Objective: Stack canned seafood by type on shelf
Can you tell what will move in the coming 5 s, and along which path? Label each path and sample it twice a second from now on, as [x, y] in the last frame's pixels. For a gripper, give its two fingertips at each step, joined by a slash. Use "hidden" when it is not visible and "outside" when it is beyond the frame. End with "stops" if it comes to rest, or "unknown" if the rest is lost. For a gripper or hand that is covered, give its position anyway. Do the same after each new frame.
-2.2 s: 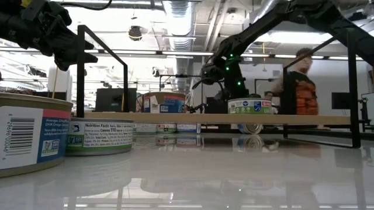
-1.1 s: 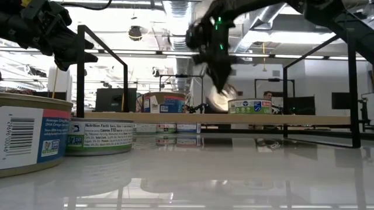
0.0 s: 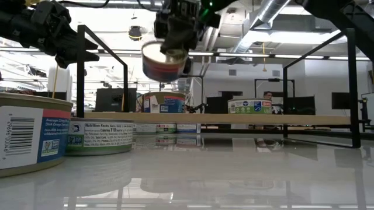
blue and pink salmon can: [164, 61] [164, 64] [166, 69] [169, 75] [167, 76] [165, 75] [166, 75] [168, 76] [163, 78] [163, 80] [164, 81]
robot's right gripper: [163, 49]/[164, 65] [165, 57]/[166, 73] [164, 58]/[166, 74] [167, 62]/[170, 79] [167, 60]/[170, 78] [165, 58]/[168, 76] [164, 58]/[167, 75] [166, 60]/[169, 77] [164, 73]/[168, 91] [163, 74]/[167, 92] [167, 69]/[173, 93]

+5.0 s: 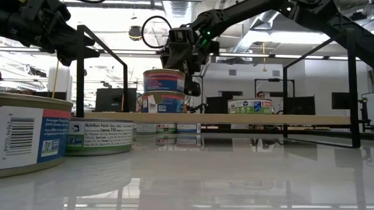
robot's left gripper: [100, 55]/[97, 45] [101, 47]/[98, 38] [95, 52]/[94, 43] [95, 10]/outside outside outside outside outside outside outside outside
robot's right gripper: [167, 69]/[173, 93] [191, 61]/[194, 77] [206, 54]/[210, 67] [220, 45]/[226, 55] [218, 30]/[224, 41] [213, 3]/[216, 19] outside/[215, 15] stops

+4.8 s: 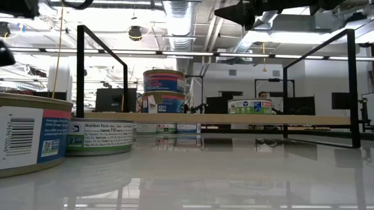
robot's right gripper: outside/[215, 13] outside/[215, 13] outside/[215, 13] outside/[214, 13] outside/[214, 14] outside/[214, 14] outside/[214, 14] outside/[214, 11] outside outside outside

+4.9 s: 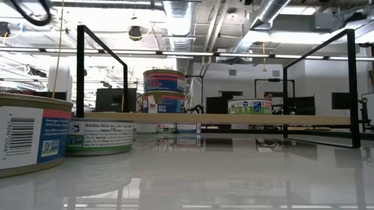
green and white tuna can: hidden hidden hidden hidden [63, 2] [110, 1] [129, 4] [137, 3] [146, 3] [155, 6] [169, 19]
robot's left gripper: outside outside outside outside outside outside outside outside [138, 0]/outside outside [155, 16]/[157, 20]
robot's right gripper: outside outside outside outside outside outside outside/[215, 0] outside/[215, 0] outside/[215, 0] outside/[215, 2] outside/[226, 5]

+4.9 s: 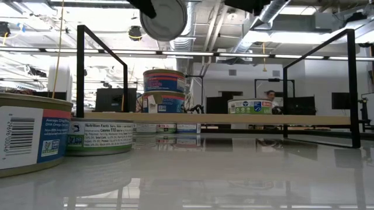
green and white tuna can: [164, 18] [192, 23] [220, 28] [229, 42] [238, 55] [252, 54] [255, 68] [252, 81] [252, 83] [250, 85] [249, 88]
robot's left gripper: [153, 13]/[156, 16] [176, 22]/[177, 27] [210, 25]/[209, 30] [227, 32]/[224, 36] [230, 55]/[228, 63] [239, 45]/[236, 54] [245, 66]/[243, 76] [241, 72]/[239, 82] [245, 71]/[241, 86] [240, 77]/[233, 95] [239, 77]/[230, 93]
robot's right gripper: outside/[225, 2] outside/[233, 10] outside/[262, 16] outside outside outside stops

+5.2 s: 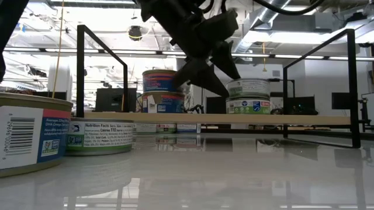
robot's left gripper: [237, 77]/[228, 92] [232, 63]/[224, 73] [212, 16]/[204, 20] [161, 9]/[162, 6] [140, 63]/[146, 59] [134, 96]/[142, 92] [125, 121]/[132, 119] [122, 122]/[123, 122] [108, 126]/[108, 126] [99, 125]/[99, 125] [100, 93]/[102, 93]

